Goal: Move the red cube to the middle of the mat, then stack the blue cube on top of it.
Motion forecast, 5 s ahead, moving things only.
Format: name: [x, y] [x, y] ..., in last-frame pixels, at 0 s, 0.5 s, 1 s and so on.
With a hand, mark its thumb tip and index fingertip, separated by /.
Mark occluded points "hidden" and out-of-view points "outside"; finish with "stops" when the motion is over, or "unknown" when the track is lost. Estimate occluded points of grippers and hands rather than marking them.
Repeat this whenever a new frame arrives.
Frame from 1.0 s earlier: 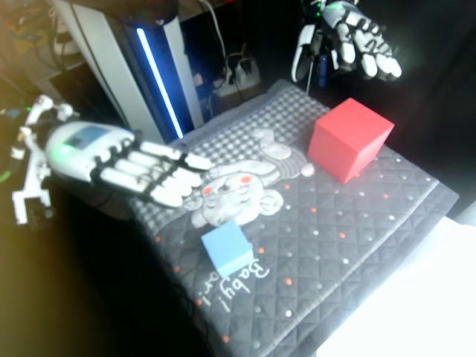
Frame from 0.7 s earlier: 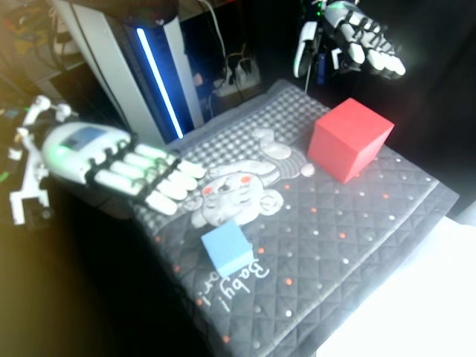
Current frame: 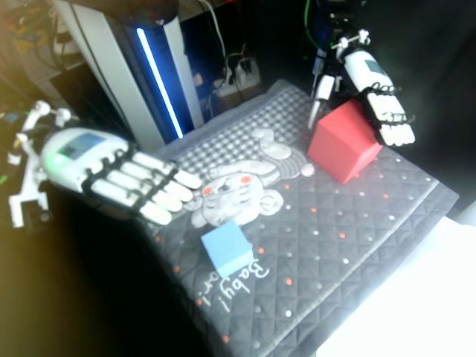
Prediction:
red cube: [350, 139] [329, 131] [291, 144] [278, 158] [273, 162] stops
light blue cube: [228, 248] [228, 248] [228, 248] [228, 248] [228, 248] [228, 248] [224, 229] [229, 185] [253, 119] [255, 110] [268, 117]
left robot hand: [147, 189]/[200, 184] [147, 189]/[201, 184] [149, 191]/[201, 187] [151, 194]/[199, 191] [170, 212]/[221, 215] [198, 234]/[256, 247] [202, 229]/[260, 227] [200, 197]/[258, 160] [216, 141]/[281, 79] [233, 127]/[278, 76] [253, 134]/[296, 80]
right robot hand: [310, 127]/[389, 144] [300, 106]/[348, 139] [268, 106]/[302, 150] [248, 124]/[294, 165] [255, 108]/[318, 128] [279, 90]/[361, 98] [295, 87]/[383, 95] [303, 85]/[391, 90] [308, 84]/[396, 86] [312, 87]/[399, 85] [312, 87]/[400, 86]

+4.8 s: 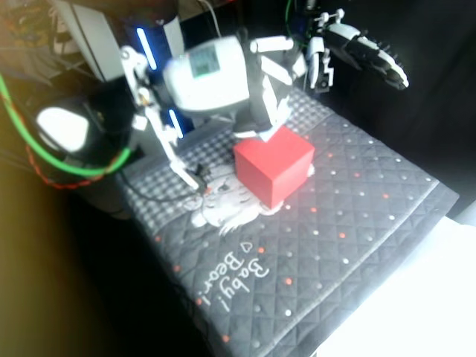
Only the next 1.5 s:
light blue cube: [266, 115] [271, 120] [277, 125] [280, 128]
left robot hand: [255, 135]/[296, 80] [250, 133]/[295, 79] [245, 131]/[295, 78] [242, 130]/[295, 77]

